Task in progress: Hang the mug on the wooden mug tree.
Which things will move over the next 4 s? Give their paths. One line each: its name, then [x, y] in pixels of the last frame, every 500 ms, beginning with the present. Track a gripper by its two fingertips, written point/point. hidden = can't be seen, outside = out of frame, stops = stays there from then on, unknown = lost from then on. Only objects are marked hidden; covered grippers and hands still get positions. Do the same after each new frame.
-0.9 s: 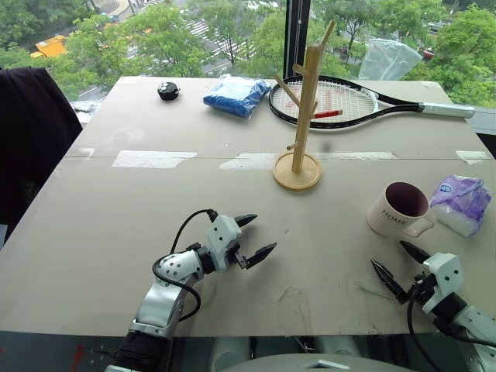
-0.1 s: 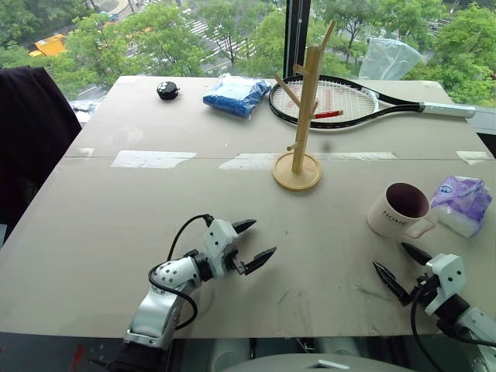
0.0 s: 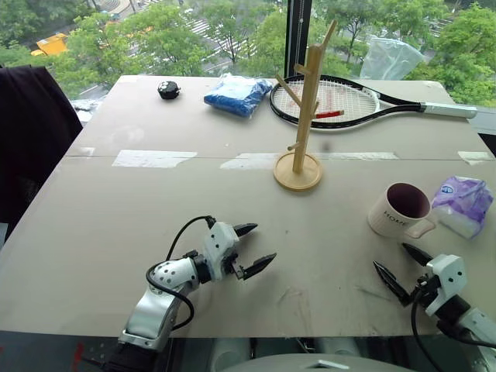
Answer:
pale pink HOME mug: [398, 210] [402, 214] [406, 218] [400, 210] [371, 155] [353, 126] [339, 128] [328, 133] [325, 135]
left gripper: [258, 225]/[277, 253] [275, 217]/[290, 251] [292, 210]/[304, 250] [291, 197]/[306, 235] [271, 158]/[301, 186] [268, 157]/[302, 184] [269, 157]/[303, 184] [265, 168]/[298, 193] [253, 210]/[281, 231]
right gripper: [402, 243]/[374, 261] [413, 236]/[392, 249] [423, 228]/[411, 237] [419, 210]/[413, 217] [391, 132]/[388, 139] [368, 97]/[367, 105] [350, 92]/[348, 106] [347, 89]/[338, 125] [381, 156]/[365, 182]

